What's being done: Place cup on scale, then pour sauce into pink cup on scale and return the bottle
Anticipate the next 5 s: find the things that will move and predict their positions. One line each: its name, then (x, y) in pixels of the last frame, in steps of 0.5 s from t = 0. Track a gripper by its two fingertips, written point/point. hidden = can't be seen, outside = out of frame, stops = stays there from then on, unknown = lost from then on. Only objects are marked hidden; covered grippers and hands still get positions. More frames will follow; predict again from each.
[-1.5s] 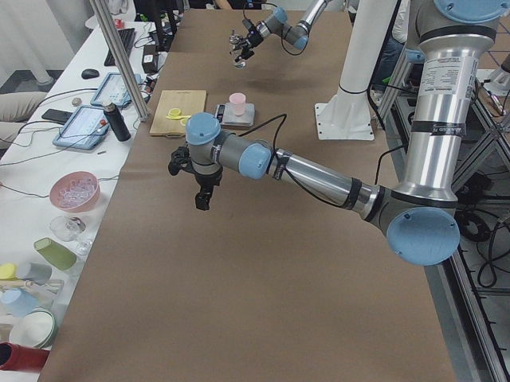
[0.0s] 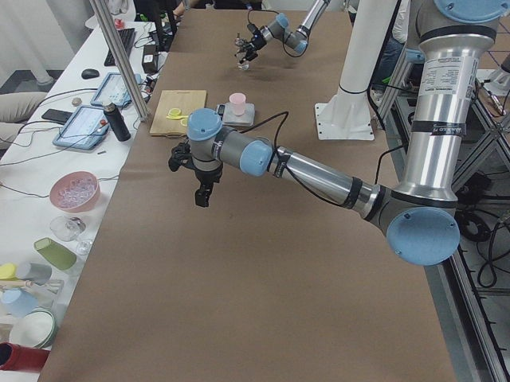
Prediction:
robot's right gripper: (239, 62)/(235, 56) (240, 64)/(236, 58) (240, 66)/(236, 60) (241, 66)/(237, 60) (243, 66)/(237, 58) (244, 65)/(238, 57) (245, 64)/(239, 56) (248, 65)/(242, 57) (253, 63)/(247, 55) (259, 58)/(253, 50) (260, 50)/(255, 42)

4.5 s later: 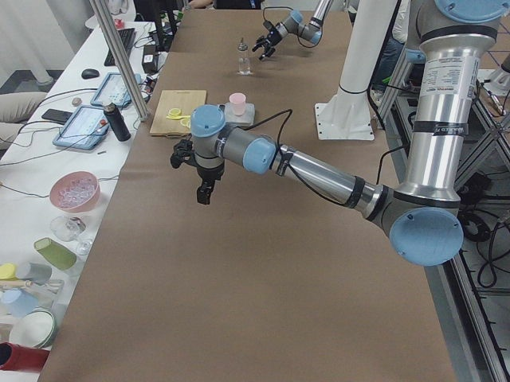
robot's left gripper: (207, 203)/(217, 181) (207, 205)/(217, 183) (207, 208)/(217, 186) (206, 211)/(215, 188) (199, 232)/(210, 208) (197, 259)/(206, 233) (200, 283)/(208, 254) (208, 299)/(215, 269) (211, 303)/(217, 273) stops
robot's right gripper: (259, 59)/(253, 51) (261, 50)/(255, 42) (252, 40)/(247, 33) (238, 31)/(234, 25) (225, 22)/(222, 16) (222, 17)/(221, 12) (227, 14)/(226, 8) (232, 9)/(232, 2) stops

